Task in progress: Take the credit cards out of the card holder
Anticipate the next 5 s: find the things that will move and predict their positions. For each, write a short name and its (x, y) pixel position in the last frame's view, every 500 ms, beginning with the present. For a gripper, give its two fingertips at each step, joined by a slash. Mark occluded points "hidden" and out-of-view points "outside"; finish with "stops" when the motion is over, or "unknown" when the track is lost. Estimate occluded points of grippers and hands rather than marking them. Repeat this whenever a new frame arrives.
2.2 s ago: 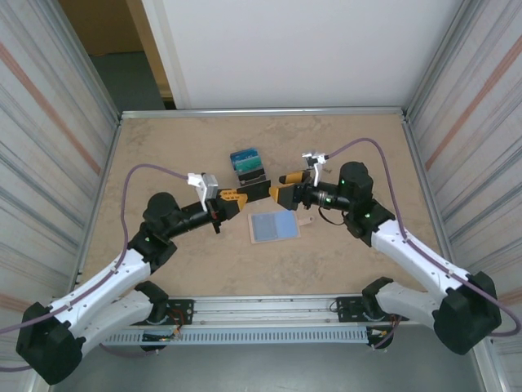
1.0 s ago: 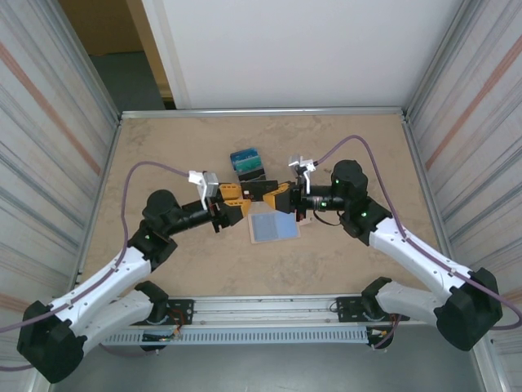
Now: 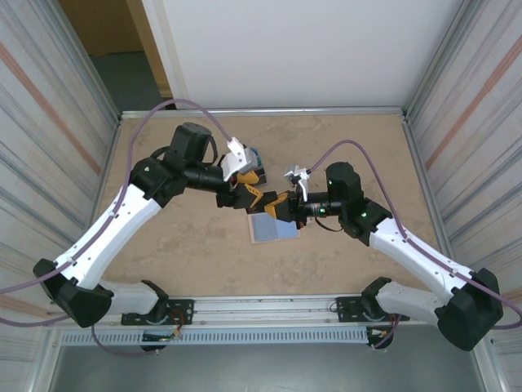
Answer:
black credit card: (262, 202) (262, 203) (261, 194) (253, 172) stops
robot's left gripper: (257, 181)/(261, 196) (260, 194)/(262, 203) (259, 191)/(259, 192) (252, 170)/(252, 171) (254, 166)/(254, 166) (251, 168)/(252, 169) (253, 169)/(253, 170) (253, 169)/(254, 174) (234, 149)/(247, 170) (191, 170)/(219, 182) (175, 187)/(204, 187)
robot's right gripper: (265, 205)/(266, 205) (265, 206)/(265, 206) (266, 207)/(276, 191) (285, 190)/(307, 175) (301, 180)/(326, 174) (301, 181)/(326, 177) (307, 177)/(333, 176) (306, 178)/(333, 178) (286, 186)/(315, 185) (262, 211)/(281, 207) (253, 223)/(269, 217)

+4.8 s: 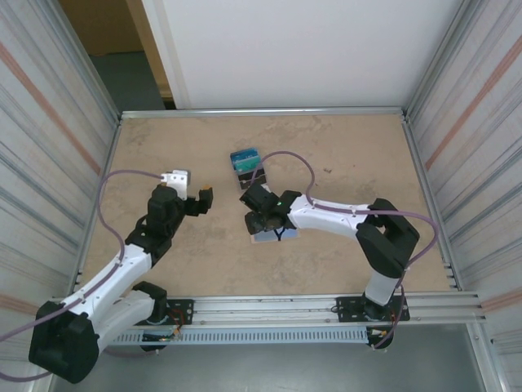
robot's left gripper: (176, 183)/(206, 186) (176, 190)/(204, 188) (177, 190)/(205, 189) (178, 190)/(206, 189) (186, 188)/(215, 191) (185, 186)/(214, 188) stops
robot's right gripper: (253, 221)/(270, 215) (255, 227)/(271, 221) (255, 227)/(270, 222) (258, 225)/(268, 222) (253, 235)/(263, 231) (257, 229)/(269, 223) (251, 230)/(261, 226) (251, 236)/(261, 231) stops

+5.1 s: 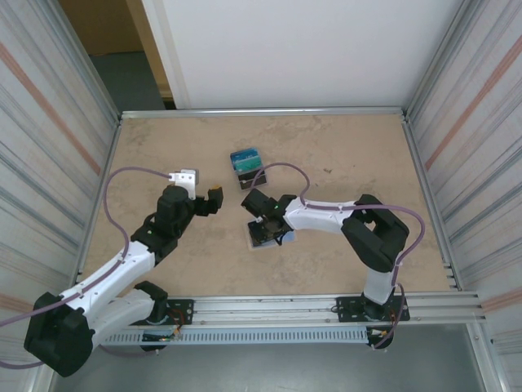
robot's left gripper: (187, 184)/(216, 186) (187, 181)/(217, 184) (193, 179)/(223, 184) (207, 187)/(236, 197) (222, 205)/(247, 220) (230, 213)/(253, 228) stops
robot's right gripper: (256, 235)/(263, 232) (263, 228)/(268, 227) (276, 223)/(284, 221) (291, 221)/(299, 220) (282, 215)/(288, 215) (273, 220)/(278, 220) (268, 224)/(272, 225) stops

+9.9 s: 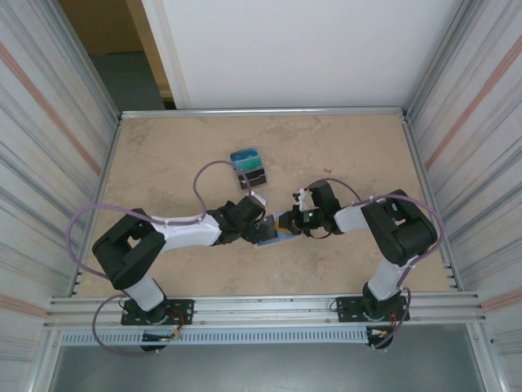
black credit card: (266, 228) (266, 228) (265, 227) (267, 228) (270, 227) (272, 228) (271, 228) (272, 226) (272, 226) (272, 226) (279, 220)

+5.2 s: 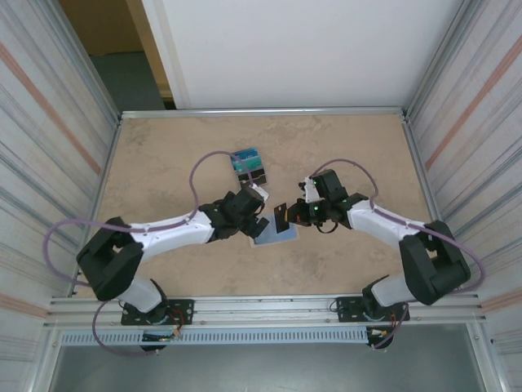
black credit card: (281, 218) (281, 204) (272, 197) (265, 198) (259, 200) (253, 201) (250, 196) (247, 190) (247, 190) (253, 198) (262, 207)
robot's left gripper: (238, 201)/(261, 219) (235, 181)/(260, 198) (244, 185)/(258, 208) (252, 190)/(260, 209) (263, 208)/(263, 209) (253, 199)/(253, 200) (239, 190)/(239, 190) (241, 192)/(241, 192) (244, 192)/(244, 192) (230, 178)/(242, 193) (247, 182)/(255, 204)
robot's right gripper: (286, 216)/(286, 216) (286, 203)/(286, 203) (278, 196)/(278, 196) (270, 204)/(270, 203) (269, 207)/(270, 206) (270, 207)/(281, 195) (267, 192)/(279, 184) (251, 191)/(254, 185) (248, 193)/(249, 192) (261, 198)/(261, 198) (269, 208)/(269, 208)

